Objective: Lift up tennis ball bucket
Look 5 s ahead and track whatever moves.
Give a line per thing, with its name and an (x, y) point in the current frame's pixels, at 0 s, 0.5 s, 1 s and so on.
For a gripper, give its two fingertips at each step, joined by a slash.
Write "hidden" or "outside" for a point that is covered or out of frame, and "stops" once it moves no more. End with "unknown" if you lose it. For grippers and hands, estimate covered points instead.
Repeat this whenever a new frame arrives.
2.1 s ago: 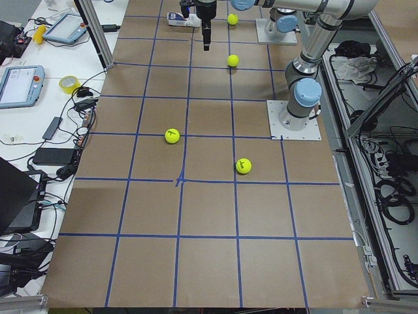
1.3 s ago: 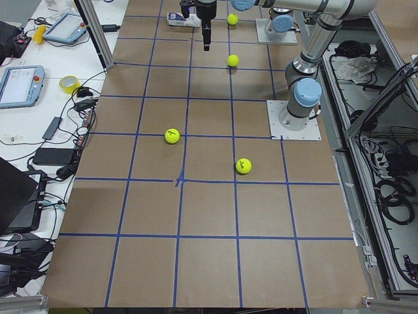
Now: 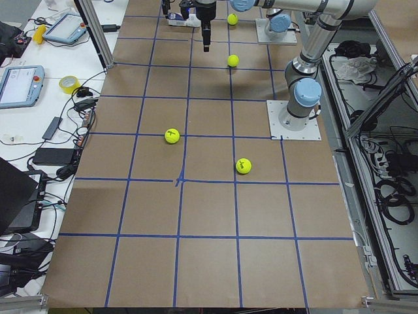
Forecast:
clear tennis ball can with white label: (184, 20) (184, 20) (184, 20) (183, 21) (181, 24) (180, 27) (182, 44) (184, 60) (186, 63) (188, 67) (190, 70)
left gripper: (166, 17)/(167, 12) (167, 20)/(168, 16) (168, 24)/(169, 19) (168, 28)/(169, 23) (168, 32)/(168, 27) (168, 36)/(167, 31) (172, 51)/(178, 48) (176, 67)/(189, 66) outside outside outside
right gripper: (206, 52)/(206, 46) (207, 52)/(207, 46) (207, 52)/(207, 46) (207, 52)/(207, 46) (207, 53)/(207, 47) (206, 54)/(206, 48) (202, 62)/(202, 56) (198, 71)/(198, 65) (193, 71)/(194, 65) (189, 72)/(189, 66) (185, 72)/(185, 66)

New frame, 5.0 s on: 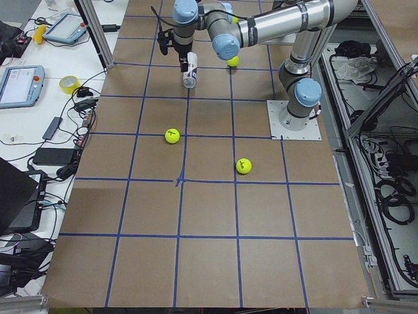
clear tennis ball can with white label: (190, 70) (189, 71) (189, 72) (189, 72) (188, 72) (178, 68) (168, 65) (159, 61) (155, 63) (159, 66) (162, 68)
right gripper: (184, 72)/(185, 66) (180, 81)/(181, 75) (179, 87)/(180, 81) (184, 87)/(184, 82) (187, 86)/(187, 82) (177, 77)/(177, 73) (167, 68)/(166, 65) (157, 60)/(156, 56) (152, 54)/(153, 50) (156, 55)/(156, 52) (160, 57)/(160, 54)

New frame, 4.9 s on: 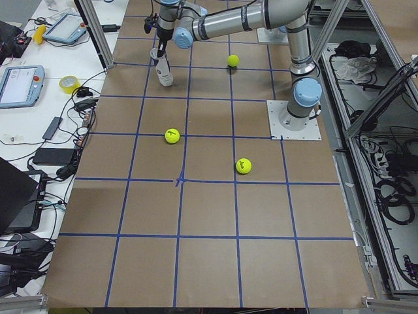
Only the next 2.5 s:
right gripper: (159, 58)/(160, 54) (161, 57)/(161, 53) (163, 54)/(164, 50) (167, 51)/(167, 46) (178, 54)/(178, 48) (191, 59)/(191, 53)

